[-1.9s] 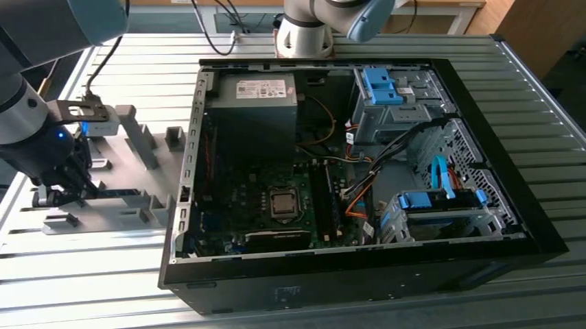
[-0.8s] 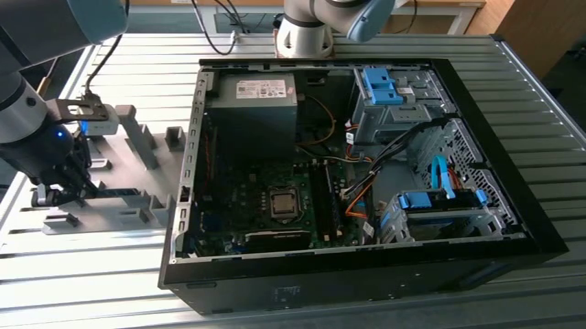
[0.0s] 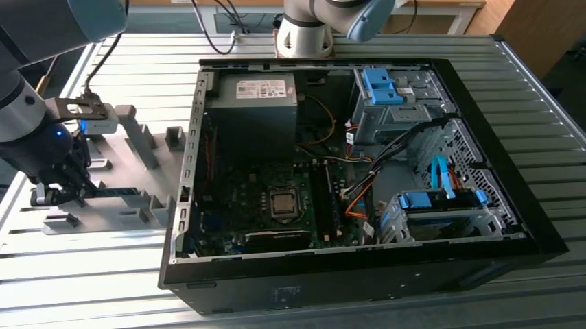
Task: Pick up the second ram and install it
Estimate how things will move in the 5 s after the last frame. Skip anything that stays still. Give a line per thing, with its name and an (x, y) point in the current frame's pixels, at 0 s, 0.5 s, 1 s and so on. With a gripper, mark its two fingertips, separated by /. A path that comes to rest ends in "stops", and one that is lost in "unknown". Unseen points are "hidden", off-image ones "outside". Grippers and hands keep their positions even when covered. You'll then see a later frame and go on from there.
RAM stick: (88, 194) (87, 193) (87, 193) (87, 192) (87, 191) (86, 191) (85, 189) (84, 188) (83, 187) stops
gripper: (92, 194)/(91, 196) (91, 194)/(91, 196) (91, 193)/(90, 195) (91, 193)/(90, 195) (90, 192)/(89, 194) (89, 191)/(88, 193) (88, 190)/(87, 192) (87, 189)/(86, 191) (86, 188)/(85, 190) stops

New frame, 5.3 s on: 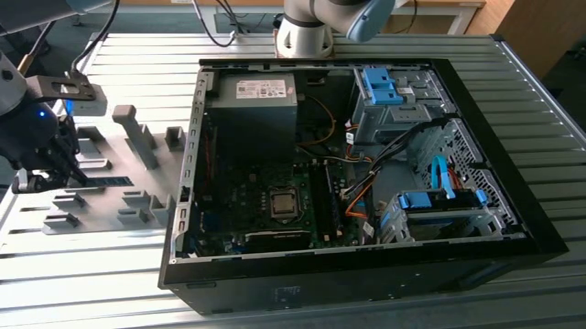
RAM stick: (80, 183) (79, 182) (77, 180) (76, 179) (75, 178) (73, 177) (72, 175) (71, 173) (70, 172) (68, 170) (67, 168)
gripper: (82, 184)/(81, 186) (81, 183)/(80, 185) (80, 182)/(79, 184) (78, 181)/(78, 183) (77, 180)/(76, 182) (76, 179)/(75, 181) (75, 177)/(74, 179) (73, 176)/(72, 178) (72, 174)/(71, 176) (70, 172)/(69, 175) (68, 171)/(67, 173)

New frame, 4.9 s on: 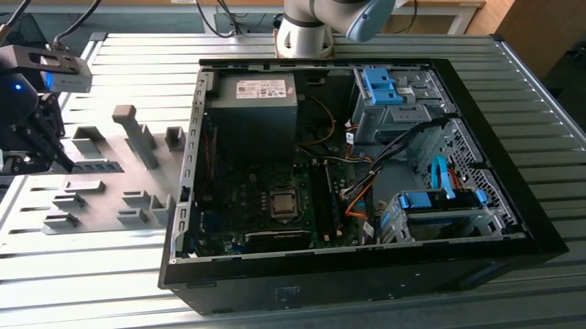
RAM stick: (67, 168) (65, 167) (63, 165) (61, 164) (60, 162) (58, 160) (56, 158) (54, 156) (52, 154) (49, 152) (47, 148)
gripper: (68, 171)/(68, 173) (67, 169)/(66, 171) (65, 168)/(64, 170) (64, 166)/(63, 168) (62, 165)/(61, 167) (60, 163)/(59, 165) (58, 161)/(58, 163) (56, 159)/(55, 161) (54, 156)/(53, 159) (51, 154)/(50, 156) (49, 151)/(48, 154)

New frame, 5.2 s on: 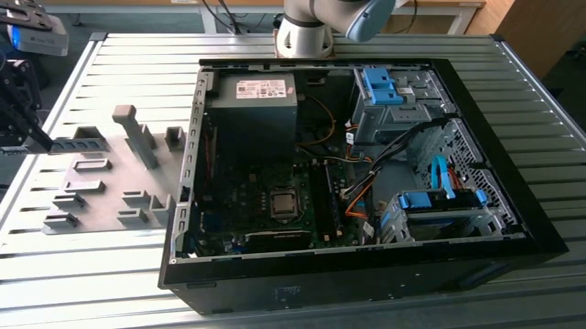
RAM stick: (46, 147) (43, 144) (40, 141) (37, 139) (34, 136) (30, 132) (27, 128) (25, 125) (22, 122) (19, 119) (16, 116)
gripper: (48, 150)/(47, 153) (45, 148)/(44, 150) (42, 145)/(41, 147) (39, 142)/(38, 144) (36, 139)/(35, 141) (33, 136)/(32, 138) (30, 133)/(29, 135) (27, 130)/(26, 132) (24, 127)/(23, 129) (21, 124)/(20, 126) (18, 121)/(17, 123)

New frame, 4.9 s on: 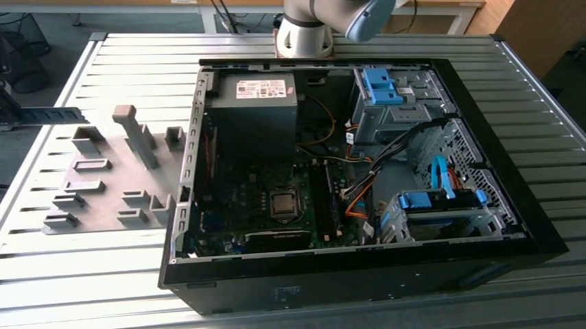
RAM stick: (16, 117) (13, 114) (10, 110) (7, 104) (4, 98) (1, 92) (1, 88) (0, 86) stops
gripper: (19, 121)/(17, 124) (16, 119)/(15, 121) (12, 115)/(11, 117) (8, 110)/(6, 113) (2, 104)/(0, 107) outside outside outside outside outside outside

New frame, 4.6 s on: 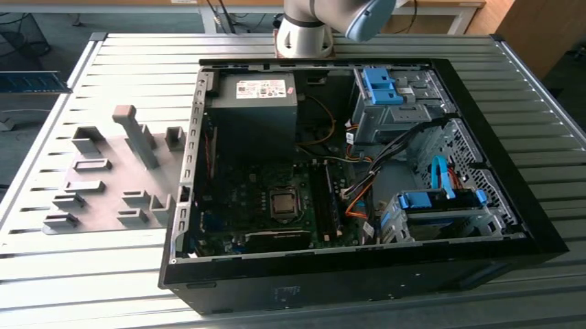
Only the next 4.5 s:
RAM stick: (0, 82) (1, 82) (3, 82) (6, 82) (9, 82) (13, 82) (17, 82) (21, 82) (25, 82) (29, 82)
gripper: outside outside (2, 89)/outside (7, 89)/(5, 92) (12, 89)/(10, 92) (16, 89)/(15, 92) (20, 89)/(19, 92) (24, 89)/(22, 92) (28, 89)/(26, 91) (33, 89)/(31, 91)

